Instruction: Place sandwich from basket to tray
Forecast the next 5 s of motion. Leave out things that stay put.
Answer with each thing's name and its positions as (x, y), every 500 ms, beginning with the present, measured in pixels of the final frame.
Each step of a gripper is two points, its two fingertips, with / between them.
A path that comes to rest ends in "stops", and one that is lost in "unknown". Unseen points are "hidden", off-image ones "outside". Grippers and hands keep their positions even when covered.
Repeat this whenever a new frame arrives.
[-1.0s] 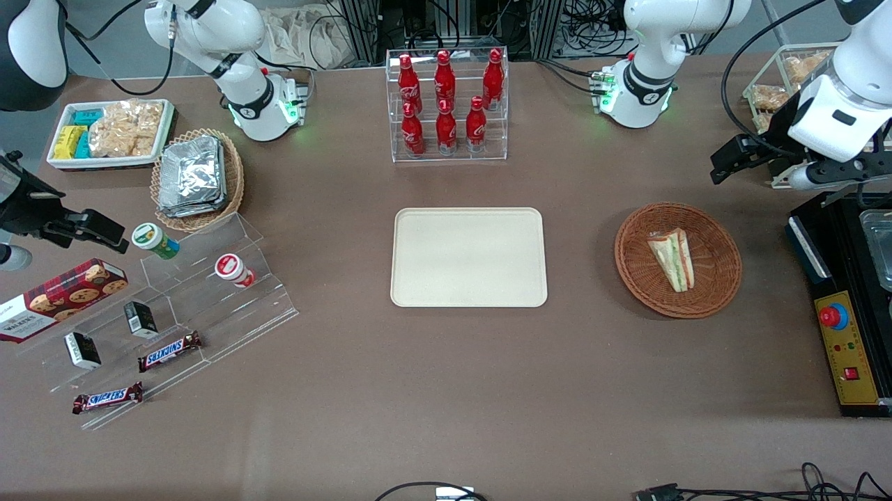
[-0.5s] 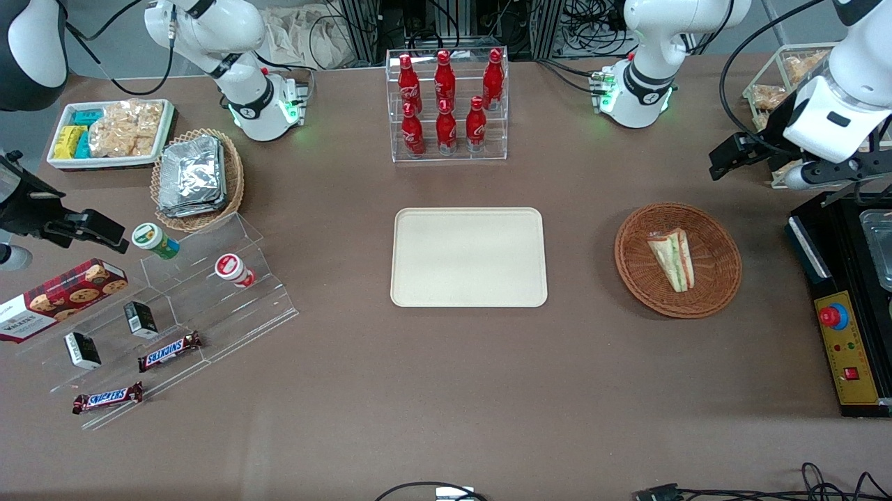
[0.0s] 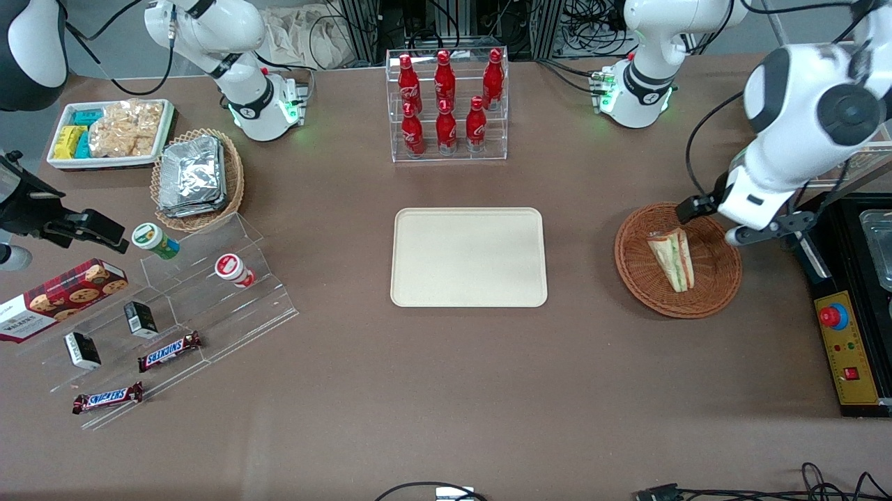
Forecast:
wrapped triangular sandwich: (673, 259) (673, 259) (673, 259) (673, 259) (685, 241) (744, 198) (687, 209) (610, 229) (532, 249) hidden hidden
gripper: (684, 219)/(728, 207) (670, 255)/(706, 243) (661, 259)/(695, 247) (665, 260)/(685, 254) (680, 243)/(687, 241) (745, 186)/(755, 184) (698, 194)/(709, 194) (550, 185)/(559, 184) (525, 237)/(533, 236) (519, 254)/(527, 253) (518, 257)/(524, 257)

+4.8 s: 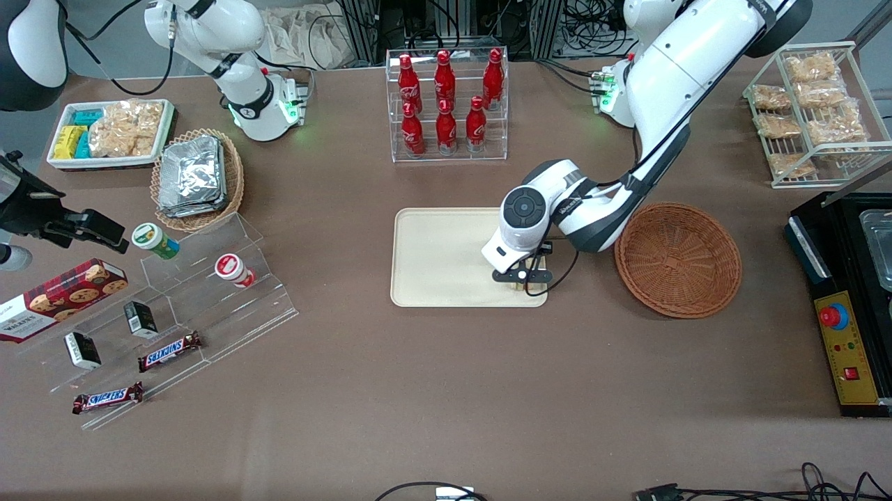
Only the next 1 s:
gripper: (518, 256)/(525, 256) (514, 258)/(536, 258) (528, 225)/(574, 215)

